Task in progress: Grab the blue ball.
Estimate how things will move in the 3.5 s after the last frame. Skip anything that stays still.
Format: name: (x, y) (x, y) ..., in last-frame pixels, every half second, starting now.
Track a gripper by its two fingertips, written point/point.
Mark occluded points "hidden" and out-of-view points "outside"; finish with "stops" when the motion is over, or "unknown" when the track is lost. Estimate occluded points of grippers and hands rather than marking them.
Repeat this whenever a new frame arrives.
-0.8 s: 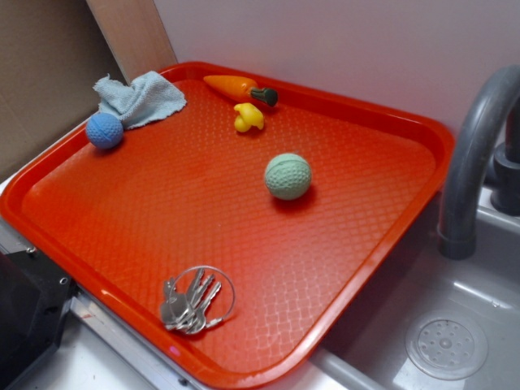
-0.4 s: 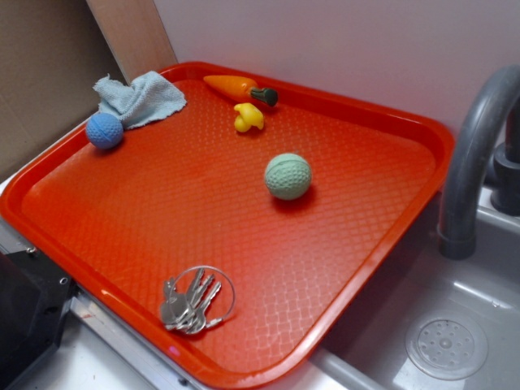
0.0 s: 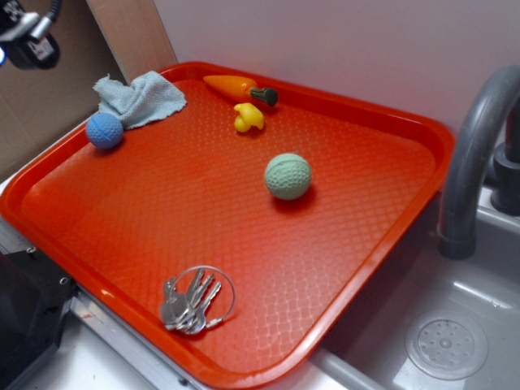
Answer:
blue ball: (104, 131) (104, 131) (104, 131) (105, 132) (110, 137) (106, 139) (76, 107) (50, 27)
robot's right gripper: outside/(36, 55) (34, 83)/(78, 83) (52, 108)/(92, 109) (84, 120)/(121, 123) (101, 134)/(129, 135) (102, 135)/(124, 136) (75, 119)/(98, 118) (31, 16)/(59, 14)

